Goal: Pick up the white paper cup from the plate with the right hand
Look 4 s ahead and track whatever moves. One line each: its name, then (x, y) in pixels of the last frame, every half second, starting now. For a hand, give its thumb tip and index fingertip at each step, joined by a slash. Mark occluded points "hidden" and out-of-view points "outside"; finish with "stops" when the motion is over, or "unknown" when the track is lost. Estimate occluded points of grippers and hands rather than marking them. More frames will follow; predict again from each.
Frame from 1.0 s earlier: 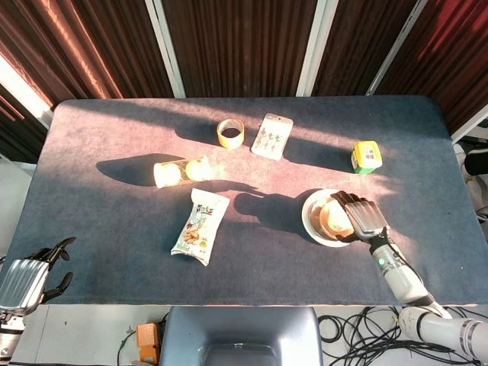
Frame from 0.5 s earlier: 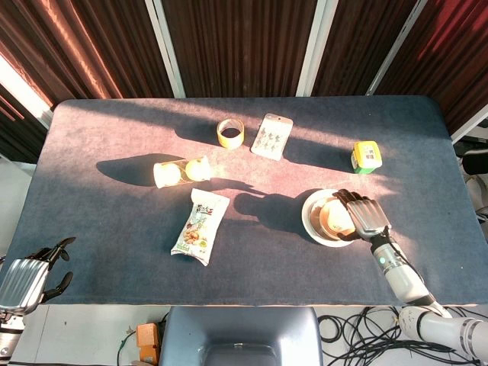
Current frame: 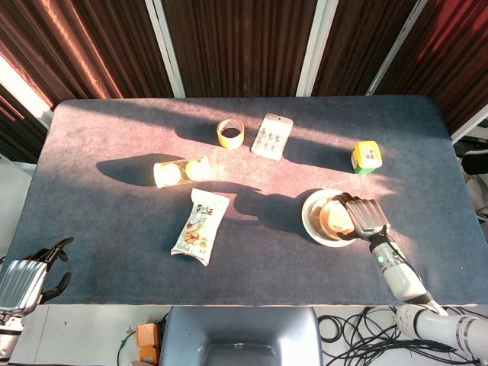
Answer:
white paper cup: (341, 220) (342, 220) (346, 217) (326, 231) (310, 249) (307, 250) (302, 251) stops
right robot hand: (337, 233)/(332, 198) (338, 233)/(336, 206) (340, 227)/(341, 203) (319, 242)/(316, 216) (308, 260)/(301, 232) (309, 261)/(299, 227) (321, 265)/(308, 215) (366, 270)/(362, 218) (406, 270)/(416, 218)

